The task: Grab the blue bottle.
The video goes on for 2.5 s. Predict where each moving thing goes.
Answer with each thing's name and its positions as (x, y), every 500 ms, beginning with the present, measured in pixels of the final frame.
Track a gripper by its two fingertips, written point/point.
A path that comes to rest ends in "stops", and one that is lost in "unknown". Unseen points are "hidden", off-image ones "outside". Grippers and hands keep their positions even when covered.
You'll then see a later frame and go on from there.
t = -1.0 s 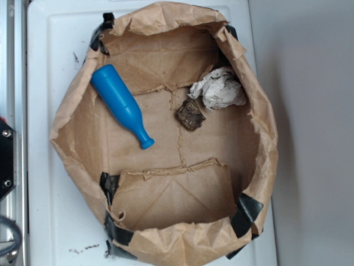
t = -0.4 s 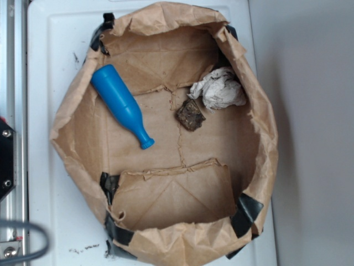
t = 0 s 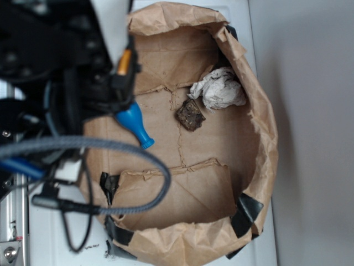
blue plastic bottle: (119, 104) (119, 104) (120, 103) (122, 103) (132, 108) (133, 104)
black robot gripper: (121, 94)/(69, 86) (188, 85)/(136, 73) (181, 93)/(138, 82) (177, 98)/(139, 89) (169, 114)/(143, 115) (160, 111)/(145, 114)

